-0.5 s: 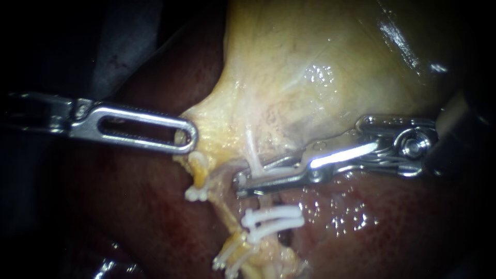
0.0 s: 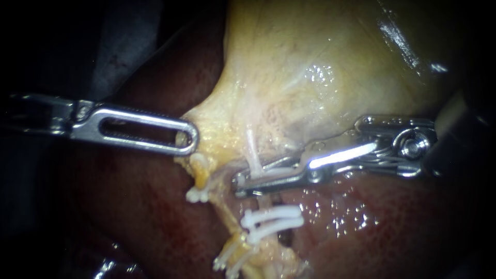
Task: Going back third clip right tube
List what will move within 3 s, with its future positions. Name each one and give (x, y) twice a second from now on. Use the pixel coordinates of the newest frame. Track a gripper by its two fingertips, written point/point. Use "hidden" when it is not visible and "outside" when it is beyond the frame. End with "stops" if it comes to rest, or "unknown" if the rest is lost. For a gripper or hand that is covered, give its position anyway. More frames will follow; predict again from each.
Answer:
white surgical clip: (266, 177) (263, 172) (261, 167) (263, 169) (271, 172) (285, 172) (294, 172)
yellowish gallbladder: (322, 74) (322, 74) (322, 74) (323, 75) (327, 77) (333, 78) (337, 79)
left gripper: (198, 141)/(195, 136) (198, 141)/(195, 136) (198, 141)/(195, 136) (200, 143)/(197, 138) (211, 150)/(208, 145) (237, 163)/(234, 157) (256, 171)/(252, 165)
right gripper: (235, 179)/(236, 193) (237, 164)/(242, 191) (243, 149)/(250, 189) (277, 127)/(282, 174) (309, 103)/(318, 155) (321, 105)/(331, 159) (322, 106)/(332, 160)

